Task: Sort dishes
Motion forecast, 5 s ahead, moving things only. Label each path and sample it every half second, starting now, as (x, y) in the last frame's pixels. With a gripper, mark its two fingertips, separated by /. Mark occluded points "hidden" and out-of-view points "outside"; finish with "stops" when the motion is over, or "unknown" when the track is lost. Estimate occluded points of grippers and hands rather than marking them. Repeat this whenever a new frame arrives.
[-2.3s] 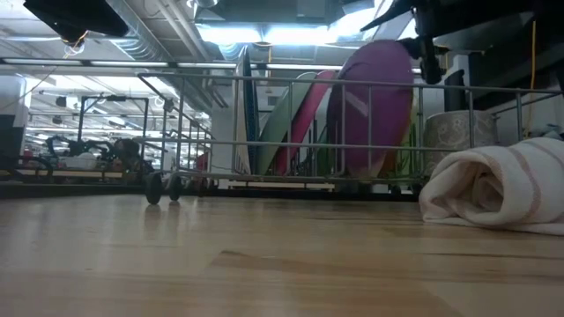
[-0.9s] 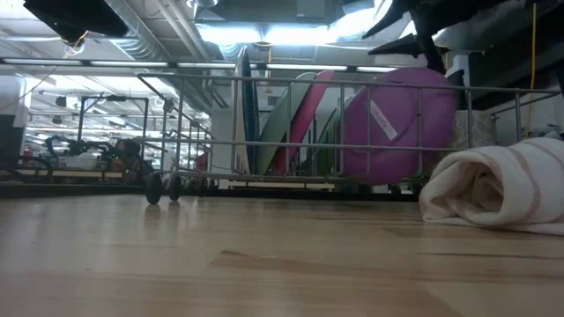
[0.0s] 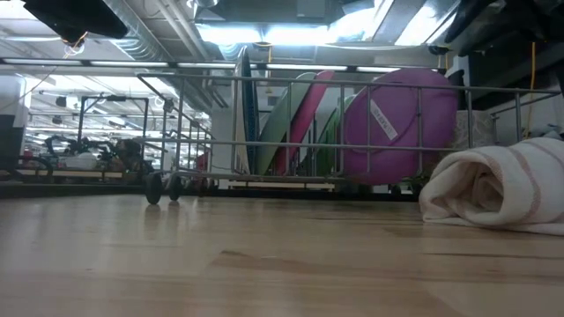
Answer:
purple plate: (399, 126) (399, 126) (388, 124) (390, 124) (382, 124) (371, 120) (364, 121) (357, 122) stops
robot's right gripper: (449, 40)/(462, 53) (442, 44)/(455, 56) (427, 73)/(440, 85) (418, 71)/(431, 84) (415, 84)/(424, 94) (396, 65)/(399, 70) (386, 65)/(388, 69) (365, 84)/(368, 87) (366, 79)/(369, 84) (363, 69)/(373, 89) (380, 34)/(387, 57)

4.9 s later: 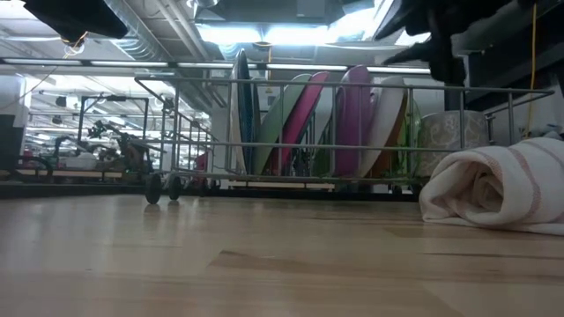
robot's left gripper: (123, 32)/(123, 32) outside (138, 26)/(138, 26) (155, 38)/(155, 38) (143, 47)/(143, 47) (134, 67)/(134, 67) (138, 92)/(137, 92) stops
robot's right gripper: (375, 45)/(384, 67) outside outside outside/(460, 25) (473, 8)/(463, 35) (471, 25)/(464, 52) (488, 14)/(478, 44) stops

